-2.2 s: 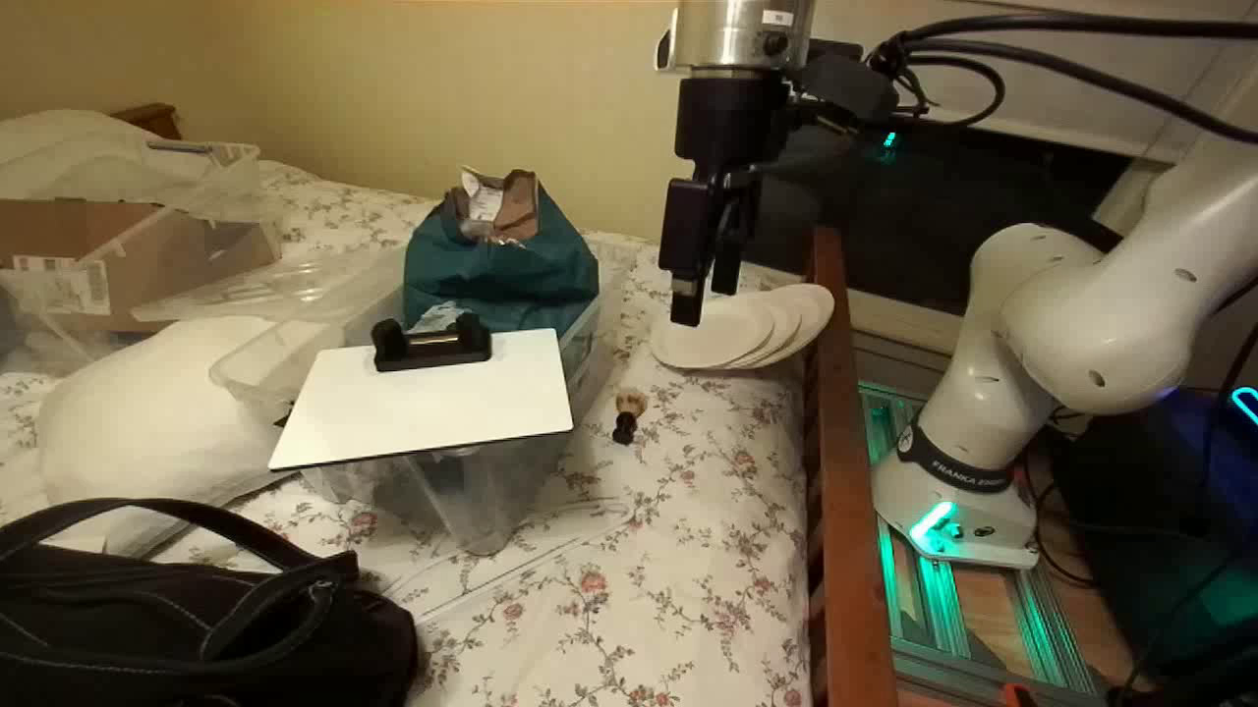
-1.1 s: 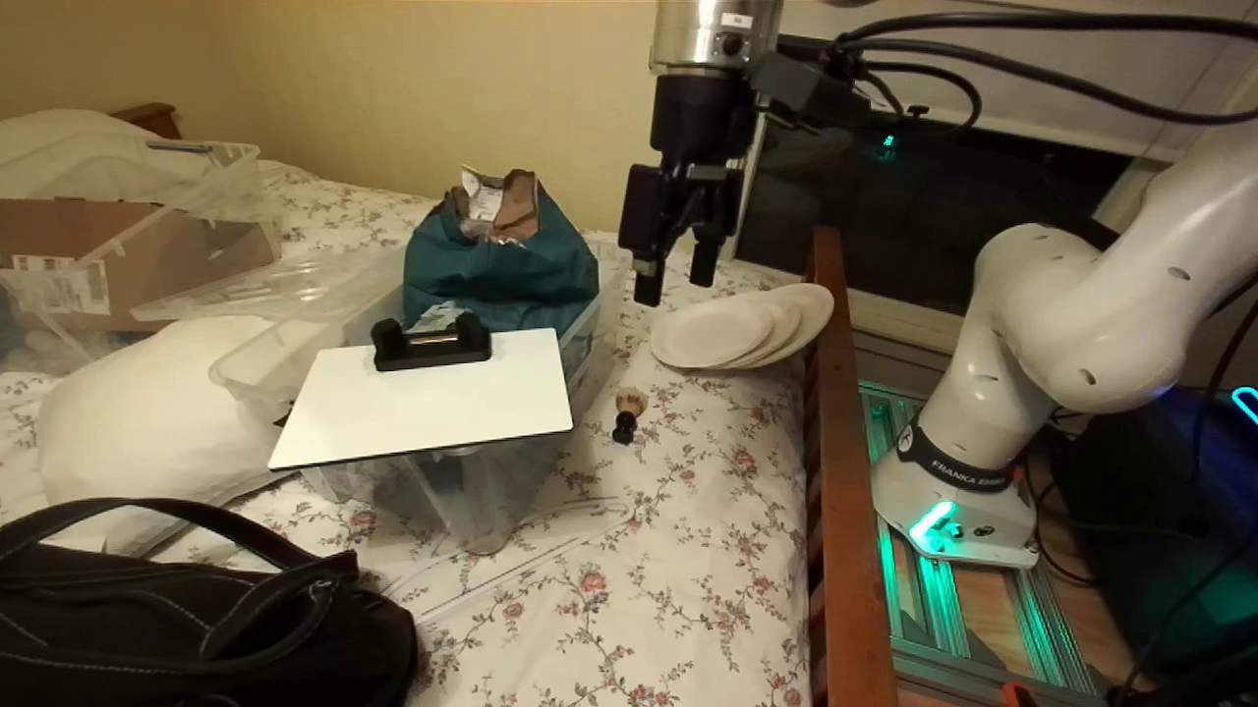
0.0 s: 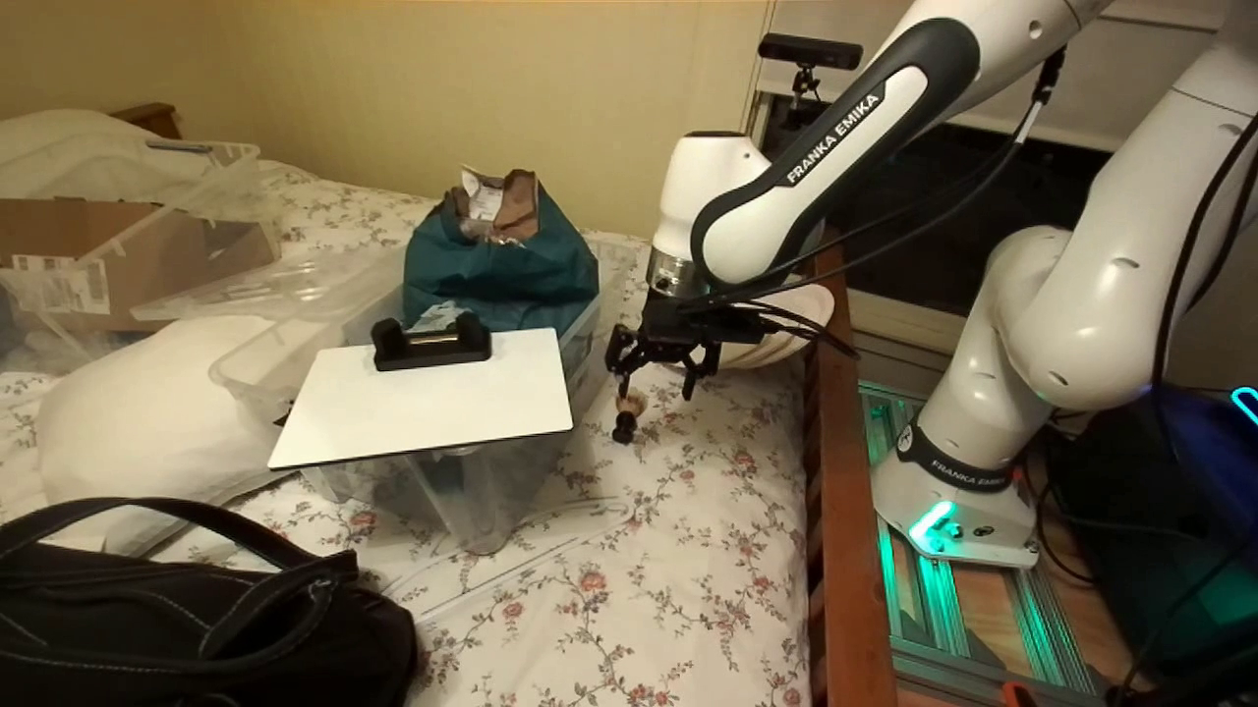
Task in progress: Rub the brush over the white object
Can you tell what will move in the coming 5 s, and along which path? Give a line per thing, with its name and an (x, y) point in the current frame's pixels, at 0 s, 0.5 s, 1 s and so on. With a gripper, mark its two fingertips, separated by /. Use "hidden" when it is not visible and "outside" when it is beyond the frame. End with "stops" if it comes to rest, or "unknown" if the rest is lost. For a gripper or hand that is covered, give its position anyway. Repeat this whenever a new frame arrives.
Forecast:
black-handled shaving brush: (627, 416) (627, 416) (627, 416) (627, 416) (627, 416) (627, 416) (626, 416) (624, 416) (628, 408) (648, 375) (668, 343)
gripper: (683, 397)/(624, 395) (680, 394)/(622, 388) (677, 415)/(623, 403) (660, 419)/(610, 404) (654, 430)/(606, 416) (644, 432)/(602, 421) (638, 433)/(608, 426) (631, 436)/(608, 431) (633, 430)/(615, 424) (674, 364)/(659, 354) (680, 358)/(664, 347)

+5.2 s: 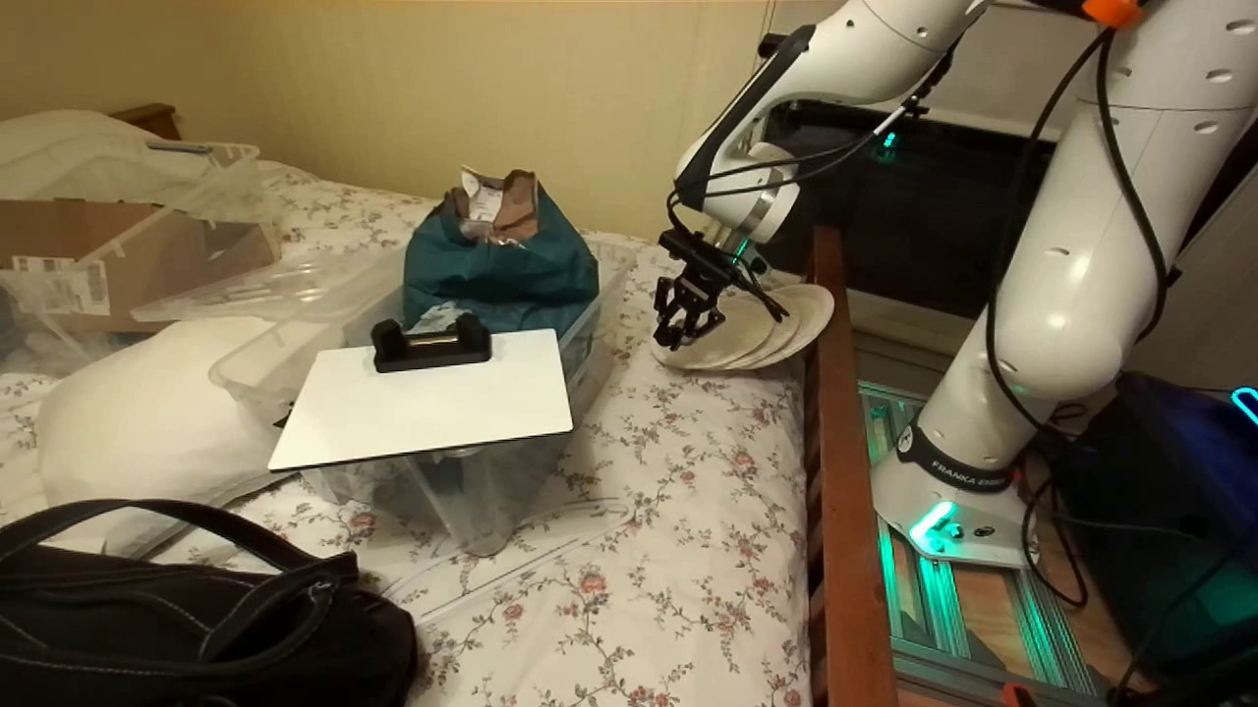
black-handled shaving brush: (676, 330) (676, 311) (669, 333) (684, 329) (703, 321) (713, 324) (700, 327) (689, 333) (698, 320) (716, 315) (734, 312)
gripper: (674, 350)/(659, 339) (672, 319)/(662, 309) (658, 340)/(652, 331) (673, 333)/(669, 326) (694, 322)/(693, 315) (707, 326)/(703, 318) (694, 330)/(687, 322) (679, 339)/(673, 331) (687, 326)/(685, 318) (712, 316)/(712, 308) (730, 313)/(728, 305)

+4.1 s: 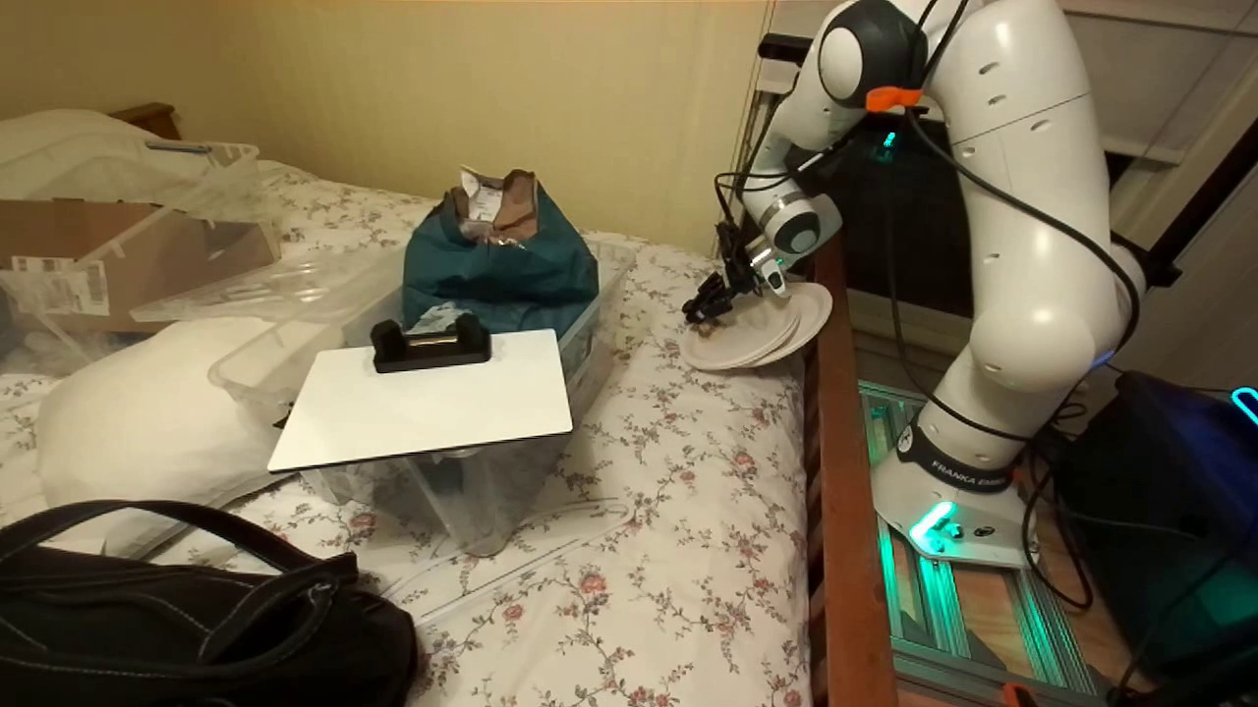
black-handled shaving brush: (700, 318) (718, 315) (736, 311) (732, 313) (708, 331) (696, 335) (692, 332) (707, 324) (723, 322) (736, 323) (728, 332)
gripper: (690, 322)/(688, 314) (715, 316)/(714, 308) (732, 313)/(730, 305) (724, 318)/(718, 309) (702, 340)/(693, 331) (681, 344)/(675, 334) (682, 338)/(679, 328) (701, 327)/(699, 318) (719, 327)/(717, 318) (731, 327)/(726, 317) (721, 339)/(714, 330)

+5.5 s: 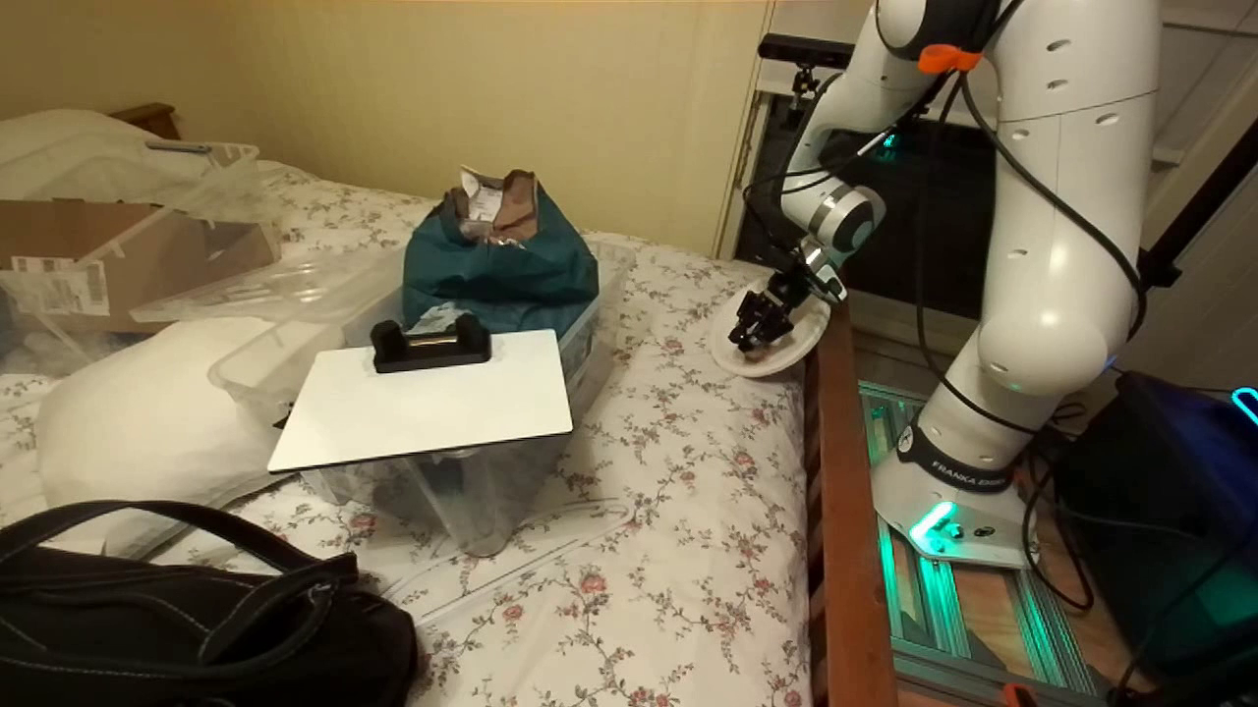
black-handled shaving brush: (747, 344) (741, 335) (735, 326) (729, 319) (727, 323) (720, 320) (712, 321) (699, 335) (684, 359) (655, 390) (625, 417)
gripper: (743, 351)/(734, 342) (751, 330)/(745, 321) (742, 312)/(741, 303) (721, 323)/(719, 314) (728, 328)/(725, 319) (723, 314)/(717, 302) (706, 335)/(696, 322) (696, 346)/(681, 335) (688, 372)/(669, 365) (665, 387)/(644, 381) (701, 381)/(657, 370)

